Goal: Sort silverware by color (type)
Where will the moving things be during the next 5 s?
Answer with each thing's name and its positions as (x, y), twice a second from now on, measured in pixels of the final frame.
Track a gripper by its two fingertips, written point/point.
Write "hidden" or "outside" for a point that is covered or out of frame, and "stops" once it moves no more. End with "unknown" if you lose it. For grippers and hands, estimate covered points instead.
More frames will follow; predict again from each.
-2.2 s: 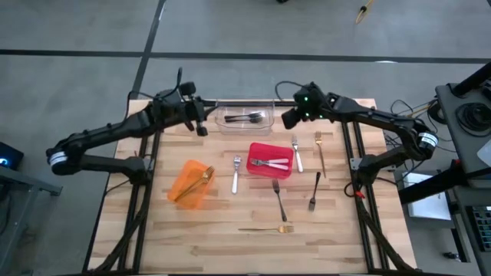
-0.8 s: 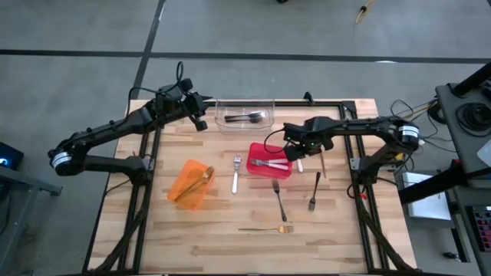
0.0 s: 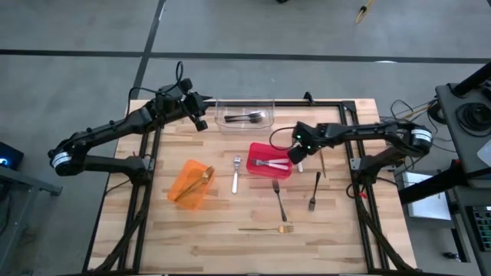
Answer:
silver fork with white handle: (298, 153) (298, 153) (298, 153) (298, 153) (298, 153) (298, 153) (300, 152) (304, 150) stops
robot's right gripper: (297, 153)/(301, 150) (298, 155)/(301, 152) (298, 154)/(302, 150) (296, 159)/(302, 153) (296, 158)/(301, 152) (299, 156)/(302, 153) (299, 154)/(300, 153) (303, 148)/(304, 147) (307, 143)/(307, 143) (303, 147)/(303, 147) (302, 146)/(304, 143)

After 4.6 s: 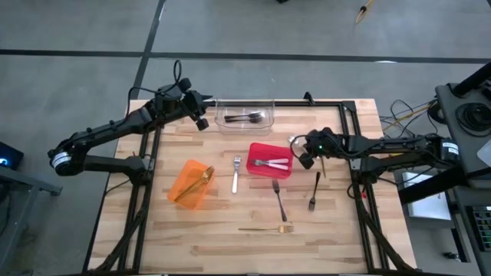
silver fork with white handle: (305, 148) (305, 148) (305, 147) (306, 146) (305, 147) (300, 146) (292, 145) (278, 150) (263, 149) (257, 148) (256, 148)
robot's left gripper: (213, 97)/(214, 100) (213, 97)/(214, 100) (213, 97)/(214, 100) (213, 97)/(214, 100) (213, 97)/(214, 100) (214, 99)/(216, 102) (223, 109)/(223, 112) (228, 127)/(227, 130) (239, 133)/(238, 138) (247, 137)/(243, 146) (251, 138)/(248, 145)
robot's right gripper: (303, 146)/(303, 146) (304, 142)/(308, 138) (303, 149)/(308, 143) (301, 151)/(306, 145) (302, 151)/(303, 150) (303, 141)/(304, 140) (289, 136)/(289, 135) (274, 150)/(274, 148) (261, 151)/(260, 149) (256, 150)/(255, 148) (255, 149)/(254, 147)

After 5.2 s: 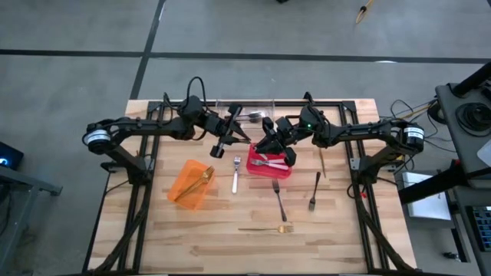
silver fork with white handle: (255, 148) (255, 144) (250, 121) (249, 114) (251, 114) (251, 114) (252, 117) (260, 133) (268, 149) (271, 158) (272, 163)
robot's left gripper: (250, 141)/(250, 142) (251, 132)/(251, 133) (247, 105)/(247, 105) (245, 99)/(245, 99) (247, 99)/(247, 99) (247, 98)/(247, 98) (247, 99)/(247, 99) (242, 98)/(245, 103) (231, 95)/(237, 107) (220, 91)/(227, 104) (212, 89)/(219, 102)
robot's right gripper: (255, 149)/(254, 148) (256, 143)/(253, 137) (257, 124)/(260, 116) (256, 117)/(261, 109) (251, 122)/(256, 114) (245, 115)/(250, 108) (248, 112)/(250, 110) (260, 123)/(260, 122) (267, 153)/(267, 152) (274, 167)/(274, 166) (271, 169)/(272, 168)

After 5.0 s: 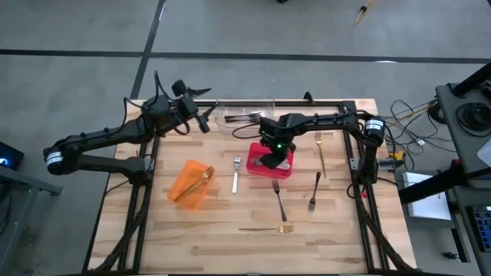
robot's right gripper: (271, 169)/(272, 168) (269, 167)/(269, 167) (269, 167)/(269, 166) (270, 167)/(271, 167) (269, 167)/(270, 167) (268, 167)/(270, 166) (266, 167)/(271, 165) (267, 169)/(271, 167) (272, 160)/(275, 156) (297, 144)/(302, 140) (314, 147)/(319, 143)

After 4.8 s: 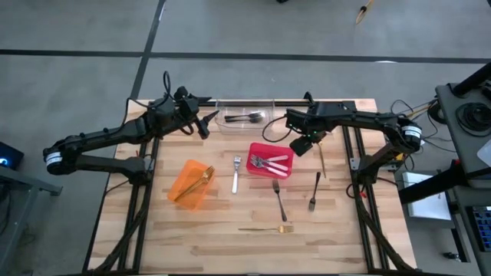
gold fork: (321, 153) (321, 153) (320, 154) (318, 154) (319, 153) (310, 135) (288, 118) (266, 113) (257, 113) stops
robot's left gripper: (212, 99)/(218, 110) (212, 99)/(218, 110) (212, 98)/(218, 110) (212, 98)/(218, 110) (212, 98)/(218, 110) (214, 100)/(221, 111) (223, 104)/(228, 116) (241, 115)/(244, 127) (251, 120)/(254, 132) (252, 118)/(255, 127) (253, 122)/(253, 122)
robot's right gripper: (307, 144)/(313, 140) (317, 151)/(323, 148) (316, 151)/(322, 149) (315, 152)/(319, 151) (315, 151)/(316, 151) (311, 131)/(311, 131) (285, 110)/(285, 110) (262, 112)/(263, 112) (254, 113)/(254, 112) stops

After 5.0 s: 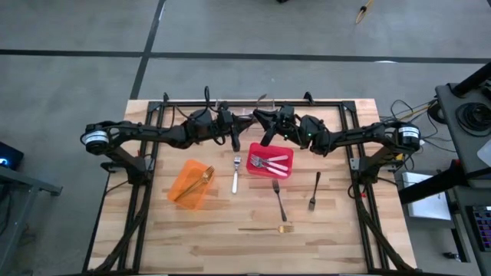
gold fork: (255, 113) (255, 114) (255, 116) (250, 120) (241, 127) (232, 139) (219, 165) (200, 176) (200, 177) (199, 178) (204, 173)
robot's left gripper: (253, 122)/(253, 122) (253, 123)/(254, 123) (254, 124)/(254, 124) (248, 125)/(248, 125) (238, 130)/(238, 130) (228, 145)/(228, 145) (210, 179)/(210, 179) (188, 189)/(188, 189) (183, 187)/(183, 187) (182, 188)/(182, 188) (195, 183)/(195, 183)
robot's right gripper: (254, 111)/(254, 110) (253, 113)/(253, 112) (251, 117)/(253, 114) (252, 117)/(255, 113) (260, 122)/(262, 118) (268, 124)/(269, 120) (269, 126)/(271, 123) (269, 126)/(270, 122) (269, 126)/(270, 122) (268, 125)/(270, 121) (262, 143)/(262, 138)

